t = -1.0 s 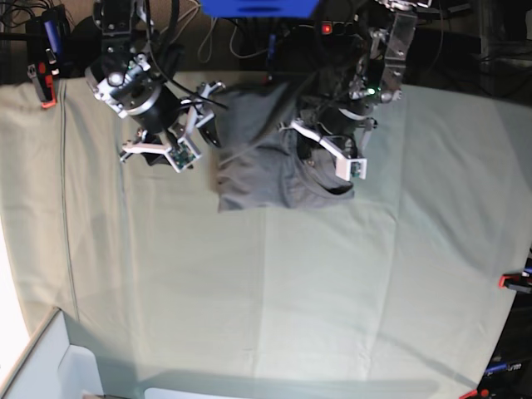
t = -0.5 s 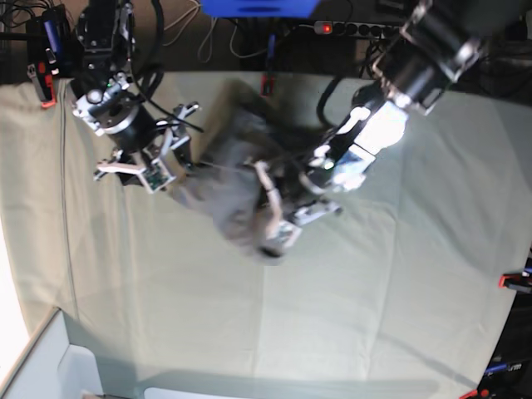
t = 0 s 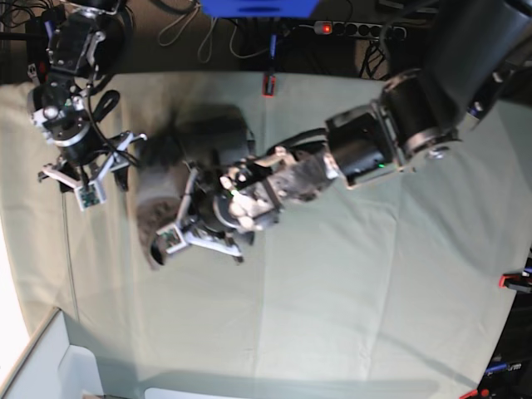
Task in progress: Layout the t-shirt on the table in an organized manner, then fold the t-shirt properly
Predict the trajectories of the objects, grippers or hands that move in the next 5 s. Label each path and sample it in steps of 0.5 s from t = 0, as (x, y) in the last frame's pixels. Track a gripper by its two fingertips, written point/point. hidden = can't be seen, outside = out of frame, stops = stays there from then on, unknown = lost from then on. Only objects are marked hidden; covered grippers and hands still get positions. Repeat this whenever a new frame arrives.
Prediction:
robot's left gripper: (198, 224)/(195, 218) (187, 226)/(183, 210) (184, 241)/(177, 207) (194, 293)/(173, 260) (389, 211)/(352, 203) (448, 137)/(412, 135) (425, 128)/(400, 127) (382, 72)/(382, 72) (348, 26)/(348, 26) (350, 26)/(350, 26) (353, 29)/(353, 29)
robot's right gripper: (124, 189)/(100, 197) (102, 189)/(79, 195) (95, 185)/(71, 191) (81, 170)/(57, 173) (139, 189)/(136, 190) (214, 157)/(211, 159) (194, 152)/(191, 154) (162, 62)/(161, 63) (190, 17)/(189, 18) (193, 6)/(191, 6) (154, 19)/(152, 19)

